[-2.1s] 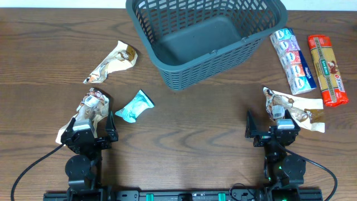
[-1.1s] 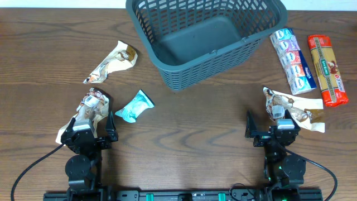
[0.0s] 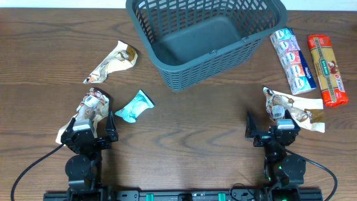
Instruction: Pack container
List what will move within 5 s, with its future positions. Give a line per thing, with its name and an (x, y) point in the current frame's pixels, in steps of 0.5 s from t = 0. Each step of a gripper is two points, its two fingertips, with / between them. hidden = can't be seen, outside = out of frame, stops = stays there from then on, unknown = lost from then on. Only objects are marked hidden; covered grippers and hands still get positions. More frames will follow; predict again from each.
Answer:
robot's left gripper: (76, 118)/(107, 114) (89, 111)/(119, 112) (109, 122)/(137, 135) (118, 134)/(147, 168) (132, 139)/(153, 180) (130, 116)/(146, 156) (131, 103)/(144, 136) (129, 102)/(145, 133) (166, 72)/(181, 87) (183, 93)/(212, 103) (197, 115)/(227, 128)
robot's right gripper: (251, 113)/(282, 111) (251, 111)/(281, 110) (266, 113)/(302, 109) (253, 126)/(287, 102) (262, 124)/(298, 96) (258, 38)/(290, 26) (244, 25)/(271, 16) (255, 30)/(285, 21) (259, 29)/(290, 18) (263, 20)/(296, 9) outside

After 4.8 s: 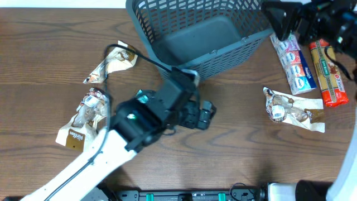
gray plastic basket: (205, 38) (205, 38) (205, 38) (205, 38) (205, 38) (205, 38) (206, 38) (207, 37) (211, 37) (215, 37) (218, 36)
robot's left gripper: (182, 104)/(212, 113) (207, 117)/(214, 119) (204, 109)/(204, 110) (204, 109)/(204, 109) (211, 117)/(211, 117) (202, 94)/(202, 94) (196, 85)/(197, 85) (191, 82)/(192, 82) (184, 76)/(184, 76) (173, 69)/(174, 69) (169, 65)/(170, 65)
robot's right gripper: (267, 2)/outside outside (272, 4)/(272, 4) (272, 7)/(272, 7) (252, 15)/(252, 15) (250, 19)/(250, 19) (252, 21)/(252, 21) (252, 27)/(252, 27) (252, 33)/(252, 33) (252, 39)/(252, 39) (253, 46)/(253, 46)

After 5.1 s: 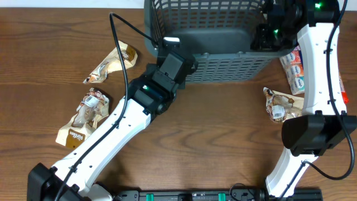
robot's left gripper: (168, 64)/(168, 64) (164, 63)/(170, 64) (158, 64)/(175, 66) (151, 64)/(178, 68) (130, 68)/(165, 72) (87, 85)/(129, 85) (78, 97)/(120, 97) (76, 102)/(117, 103) (71, 114)/(111, 117) stops
robot's right gripper: (254, 47)/(254, 47) (254, 48)/(254, 48) (237, 40)/(262, 41) (244, 8)/(272, 7) outside/(305, 2) (347, 26)/outside outside (355, 71)/outside (308, 50)/(347, 55) (341, 55)/outside (329, 65)/outside

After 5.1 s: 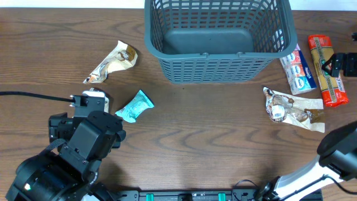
multicolored tissue multipack: (293, 61) (293, 61) (293, 61) (293, 61) (293, 61) (293, 61) (293, 61) (294, 60) (299, 55) (320, 31) (328, 12)
robot's right gripper: (327, 66)/(356, 67) (311, 60)/(338, 57) (296, 54)/(321, 50) (283, 62)/(306, 58) (283, 67)/(306, 63) (282, 69)/(305, 65) (281, 71)/(303, 68) (280, 77)/(302, 75) (292, 73)/(295, 73) (313, 46)/(318, 47) outside

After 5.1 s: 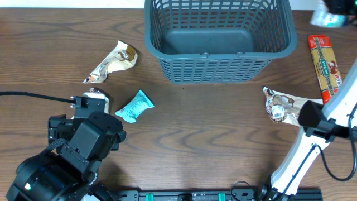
multicolored tissue multipack: (329, 8) (255, 13) (255, 19) (250, 26) (243, 36) stops
robot's right gripper: outside (244, 5)/(249, 4) (249, 22)/(254, 22) (247, 27)/(254, 27) (239, 25)/(265, 26) outside outside (356, 1)/outside (356, 39)/outside (334, 30)/outside (338, 56)/(346, 85)

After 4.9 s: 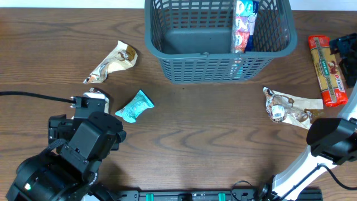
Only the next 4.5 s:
robot's right gripper: (337, 56)/(347, 85) (323, 85)/(332, 113) (308, 91)/(313, 120) (301, 102)/(297, 129) (295, 108)/(289, 133) (295, 102)/(288, 126) (295, 103)/(287, 126) (295, 102)/(287, 125) (296, 104)/(287, 126) (297, 113)/(287, 134)

